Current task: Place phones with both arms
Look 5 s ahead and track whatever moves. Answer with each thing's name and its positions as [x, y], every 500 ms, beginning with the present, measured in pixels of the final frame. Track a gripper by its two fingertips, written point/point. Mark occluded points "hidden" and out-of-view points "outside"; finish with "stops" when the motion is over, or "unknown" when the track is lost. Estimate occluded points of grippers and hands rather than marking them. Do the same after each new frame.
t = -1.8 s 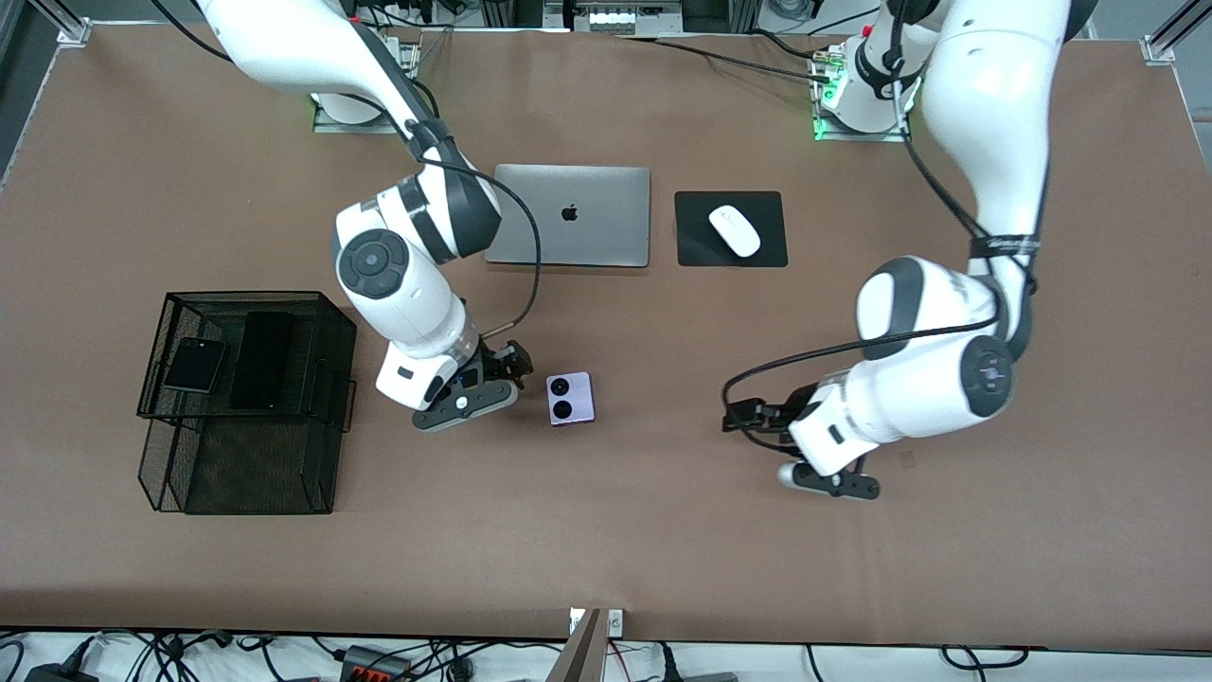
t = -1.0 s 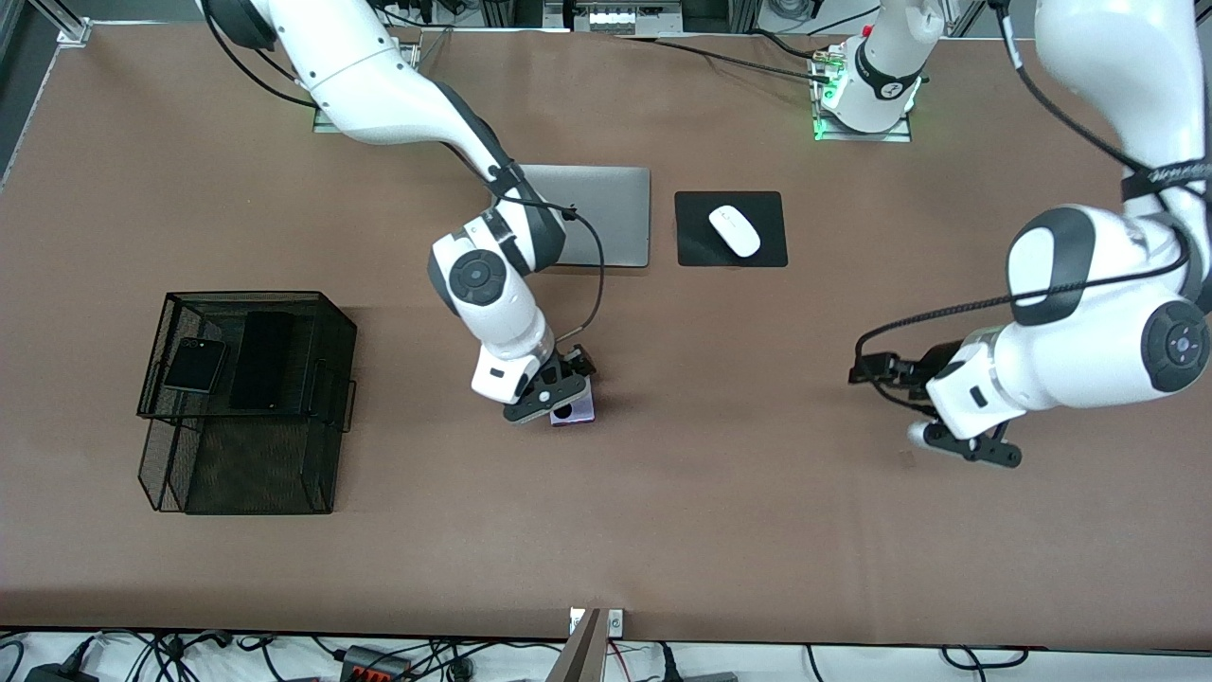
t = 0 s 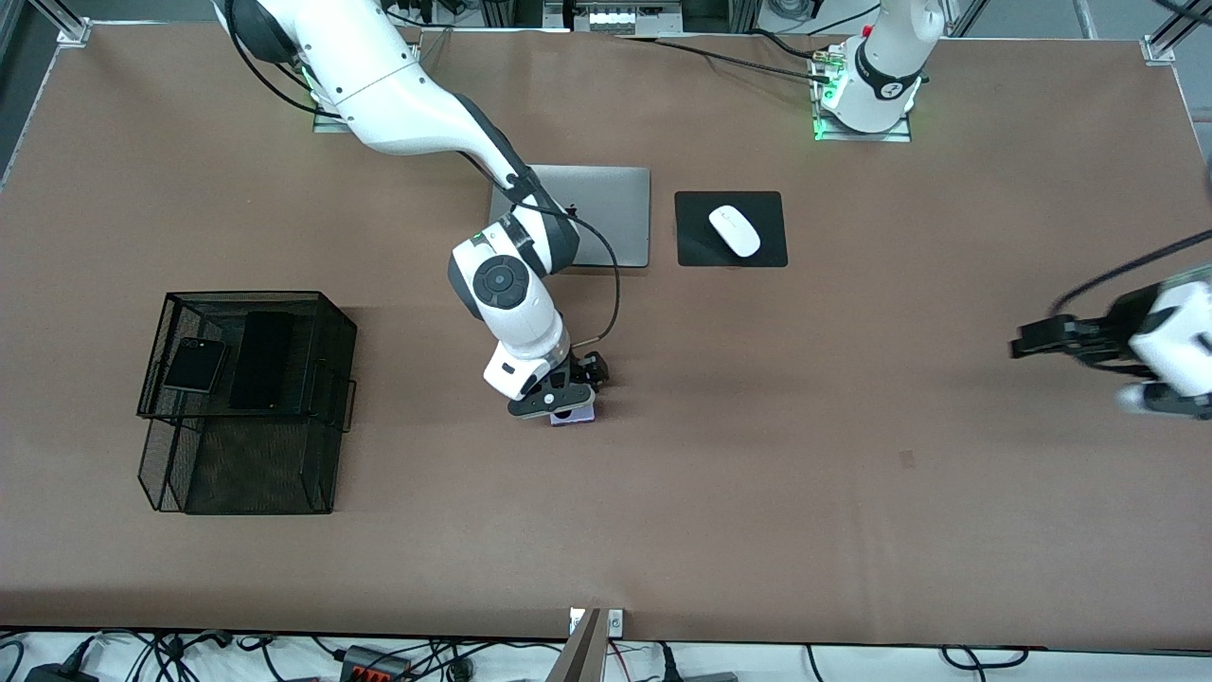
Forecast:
lilac flip phone: [570, 398] [570, 398] [570, 398] [570, 398] [570, 399] [541, 408] [449, 433] [356, 454] [263, 472] [232, 480] [236, 474]
robot's left gripper: [1012, 351]/[1078, 357] [1016, 336]/[1084, 337] [983, 321]/[1050, 317] [1009, 334]/[1075, 326] [1008, 345]/[1073, 336] [1020, 341]/[1086, 333] [1008, 335]/[1074, 329] [1002, 324]/[1070, 324] [999, 320]/[1065, 322] stops
robot's right gripper: [544, 400]/[593, 390] [539, 403]/[587, 393] [546, 407]/[595, 398] [547, 408]/[596, 399] [548, 409]/[595, 399] [538, 413]/[580, 406] [431, 436]/[480, 438] [314, 458]/[364, 461] [234, 477]/[289, 476] [196, 489]/[249, 488] [211, 477]/[261, 476]

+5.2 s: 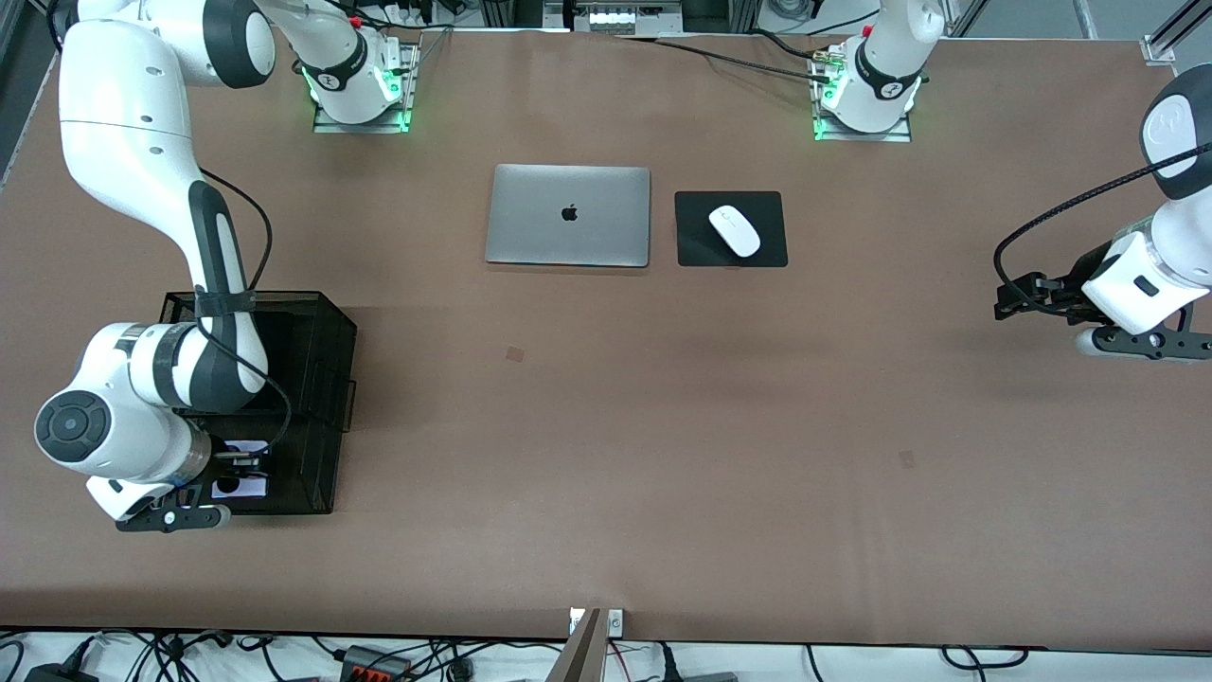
robot's right gripper: [217, 474]/[266, 472] [216, 465]/[265, 463] [190, 460]/[250, 458] [127, 417]/[196, 416] [95, 353]/[166, 356] [71, 330]/[145, 334] [61, 302]/[132, 307] [85, 293]/[155, 296] [95, 266]/[164, 269] [92, 250]/[161, 253] [98, 249]/[167, 251]

